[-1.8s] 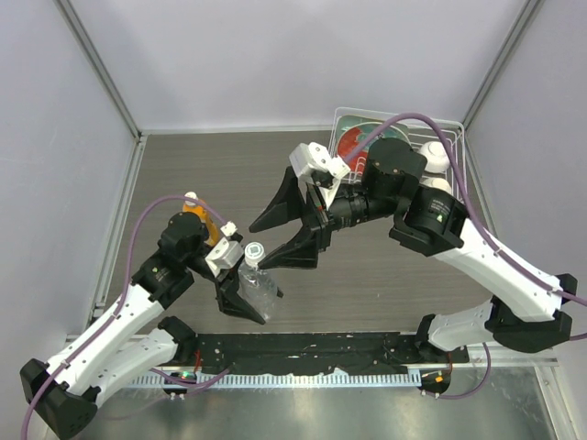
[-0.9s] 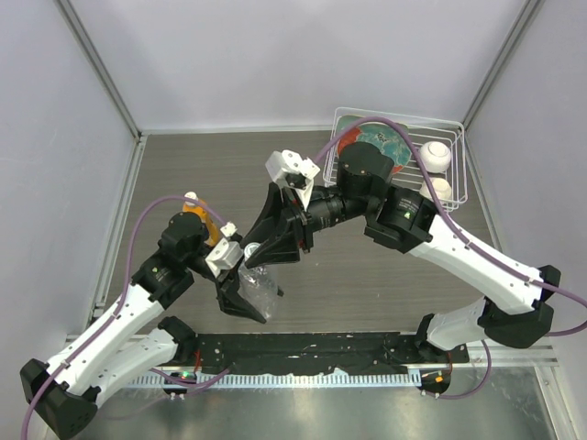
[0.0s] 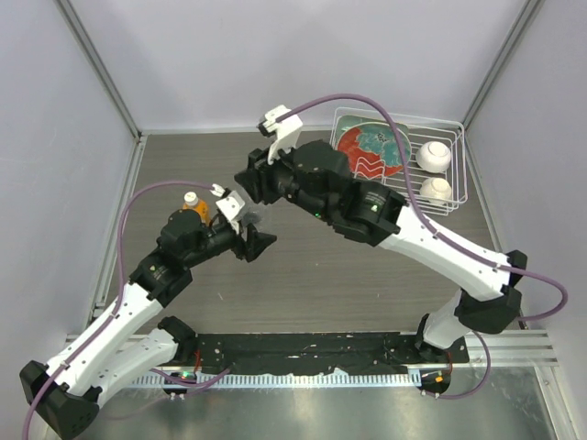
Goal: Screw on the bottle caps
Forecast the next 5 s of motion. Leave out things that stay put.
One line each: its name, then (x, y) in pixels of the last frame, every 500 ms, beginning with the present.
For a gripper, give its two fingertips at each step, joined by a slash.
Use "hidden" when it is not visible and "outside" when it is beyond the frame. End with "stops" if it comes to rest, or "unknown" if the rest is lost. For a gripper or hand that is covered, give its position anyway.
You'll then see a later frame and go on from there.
clear plastic bottle with white cap: (255, 211) hidden (255, 208) (261, 270) (256, 278) (255, 280) (259, 273) (261, 250) (263, 234) (263, 239) (263, 258)
robot's left gripper: (262, 219)/(276, 235) (243, 206)/(262, 219) (270, 220)/(281, 238) (282, 288)/(270, 311) (279, 296)/(264, 318) (279, 294)/(264, 317) (280, 292)/(266, 315) (280, 250)/(281, 274) (273, 238)/(280, 260) (277, 243)/(282, 264) (283, 275)/(277, 299)
robot's right gripper: (240, 174)/(251, 167) (237, 163)/(251, 159) (248, 176)/(280, 154) (256, 238)/(256, 199) (255, 259)/(242, 223) (246, 256)/(238, 235) (247, 256)/(241, 243) (254, 224)/(254, 212) (252, 213)/(261, 195) (256, 219)/(267, 193) (271, 244)/(267, 204)

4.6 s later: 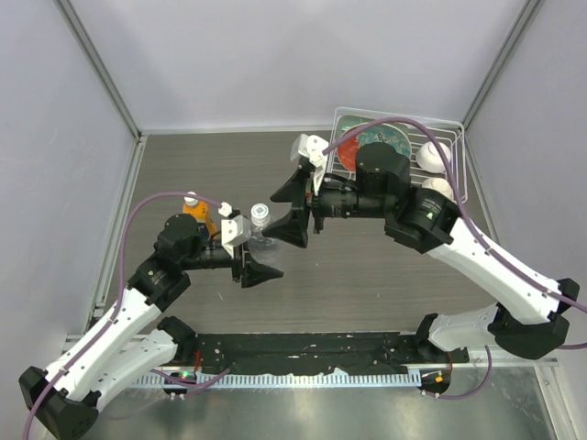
clear plastic bottle with white cap: (263, 241) (262, 265) (262, 265) (262, 265) (263, 264) (263, 262) (265, 255) (263, 230) (261, 221) (261, 221) (266, 225)
robot's left gripper: (280, 250)/(283, 272) (283, 278)/(276, 301) (283, 278)/(276, 302) (283, 278)/(277, 301) (283, 278)/(276, 301) (284, 277)/(277, 300) (283, 264)/(282, 286) (274, 238)/(283, 256) (271, 227)/(282, 245) (272, 234)/(281, 252) (264, 235)/(279, 264)
robot's right gripper: (263, 231)/(271, 199) (263, 246)/(257, 206) (253, 247)/(246, 227) (250, 246)/(241, 219) (247, 247)/(239, 224) (246, 241)/(241, 228) (244, 227)/(242, 215) (243, 194)/(250, 184) (252, 198)/(265, 182) (249, 201)/(259, 187) (249, 202)/(257, 191)

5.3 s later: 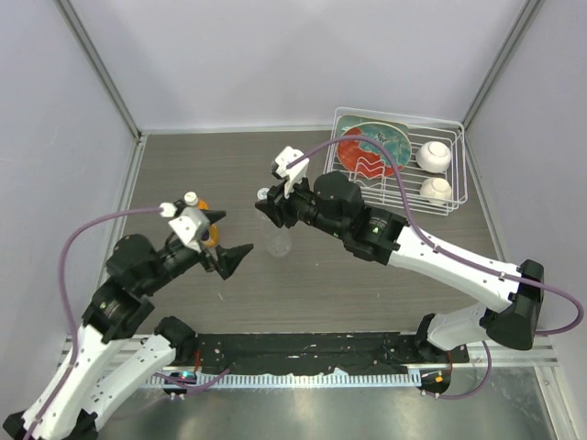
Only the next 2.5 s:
robot's left gripper: (229, 214)/(254, 243) (198, 200)/(233, 221) (200, 202)/(235, 218) (199, 196)/(235, 211) (196, 196)/(232, 209) (197, 189)/(234, 202)
robot's right gripper: (259, 203)/(267, 193) (254, 206)/(263, 198) (253, 201)/(263, 194) (254, 203)/(265, 197) (252, 212)/(272, 199) (248, 208)/(275, 189)

